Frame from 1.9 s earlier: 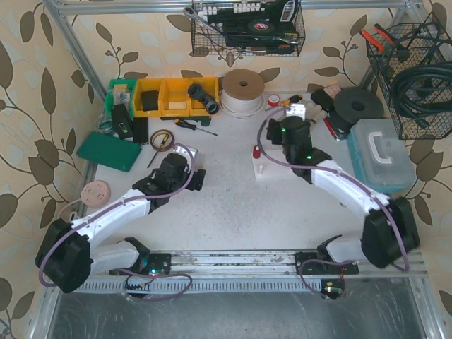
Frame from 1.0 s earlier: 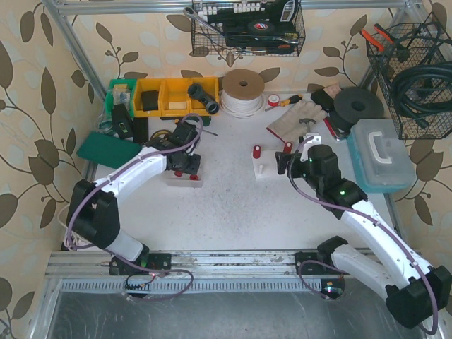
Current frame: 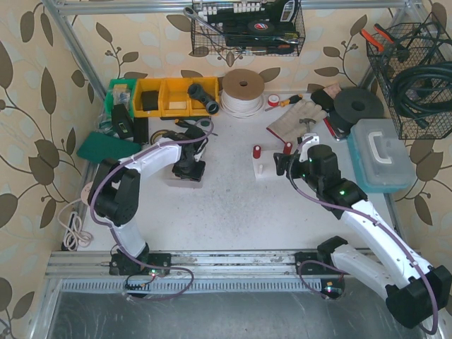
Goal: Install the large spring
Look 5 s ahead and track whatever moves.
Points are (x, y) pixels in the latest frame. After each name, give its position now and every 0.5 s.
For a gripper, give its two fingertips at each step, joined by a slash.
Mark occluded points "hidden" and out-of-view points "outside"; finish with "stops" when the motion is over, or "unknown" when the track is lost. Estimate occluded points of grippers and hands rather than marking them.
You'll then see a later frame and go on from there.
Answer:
large red spring: hidden hidden (194, 167) (213, 164) (226, 169) hidden hidden (225, 171) hidden (233, 163) (248, 159)
robot's left gripper: (189, 177)/(200, 180) (189, 174)/(197, 176) (191, 163)/(198, 165) (206, 155)/(214, 157) (221, 163)/(228, 167) (223, 164)/(230, 167) (219, 162)/(226, 165) (219, 164)/(226, 167) (220, 164)/(228, 167) (218, 161)/(230, 166) (181, 144)/(203, 148)
robot's right gripper: (275, 155)/(301, 153) (276, 154)/(302, 152) (273, 154)/(298, 151) (240, 177)/(254, 162) (229, 179)/(237, 166) (221, 171)/(230, 159) (218, 169)/(229, 156) (219, 171)/(229, 157) (219, 170)/(228, 158) (222, 170)/(226, 165) (253, 152)/(259, 150)

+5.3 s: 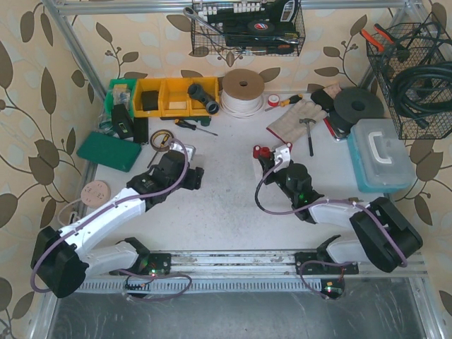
large red spring: (265, 153) (263, 158) (262, 160) (262, 163) (263, 165) hidden (262, 172) stops
robot's left gripper: (183, 167)/(203, 172) (186, 168)/(205, 174) (187, 168)/(207, 174) (187, 168)/(207, 174) (187, 168)/(207, 174) (183, 167)/(204, 174) (178, 161)/(191, 164) (175, 173)/(183, 175) (178, 174)/(188, 177) (180, 170)/(187, 172) (178, 157)/(186, 159)
robot's right gripper: (260, 156)/(265, 153) (258, 161)/(263, 158) (257, 163)/(262, 161) (258, 165)/(263, 163) (256, 167)/(267, 162) (255, 155)/(273, 148) (272, 152)/(299, 141) (278, 161)/(305, 153) (279, 161)/(307, 153) (280, 161)/(308, 154) (277, 159)/(304, 155)

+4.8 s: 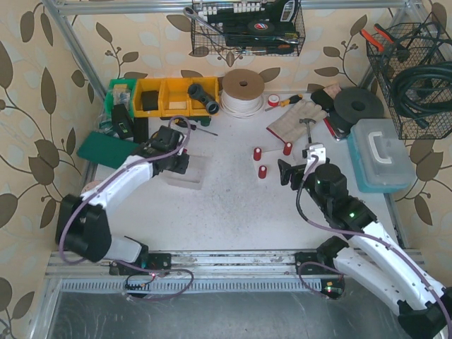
large red spring: (184, 153) (202, 159) (228, 171) (236, 176) (242, 171) hidden hidden hidden (293, 168) stops
robot's left gripper: (178, 161)/(185, 163) (197, 162)/(203, 167) (224, 173)/(227, 180) (230, 179)/(232, 187) (225, 171)/(231, 185) (206, 165)/(220, 181) (199, 162)/(218, 180) (198, 163)/(217, 181) (198, 165)/(216, 183) (183, 160)/(205, 174) (129, 159)/(156, 158)
robot's right gripper: (280, 161)/(308, 156) (261, 161)/(280, 157) (241, 172)/(252, 168) (227, 179)/(237, 175) (235, 172)/(238, 170) (280, 157)/(286, 156) (296, 156)/(302, 156) (294, 157)/(299, 157) (288, 161)/(301, 162) (302, 144)/(331, 148) (319, 152)/(348, 154)

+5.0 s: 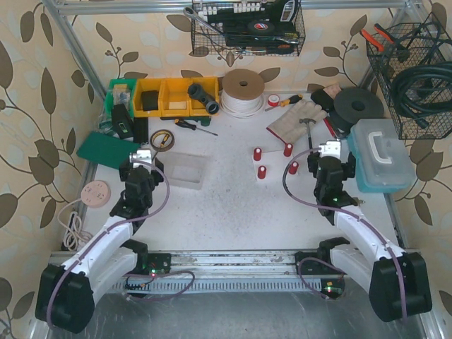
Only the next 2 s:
robot's left gripper: (128, 160)/(155, 159) (122, 169)/(146, 166) (129, 166)/(152, 164) (130, 161)/(153, 159) (130, 161)/(153, 160)
robot's right gripper: (319, 152)/(349, 154) (320, 156)/(347, 158) (312, 150)/(339, 149) (308, 150)/(335, 149) (305, 153)/(331, 152)

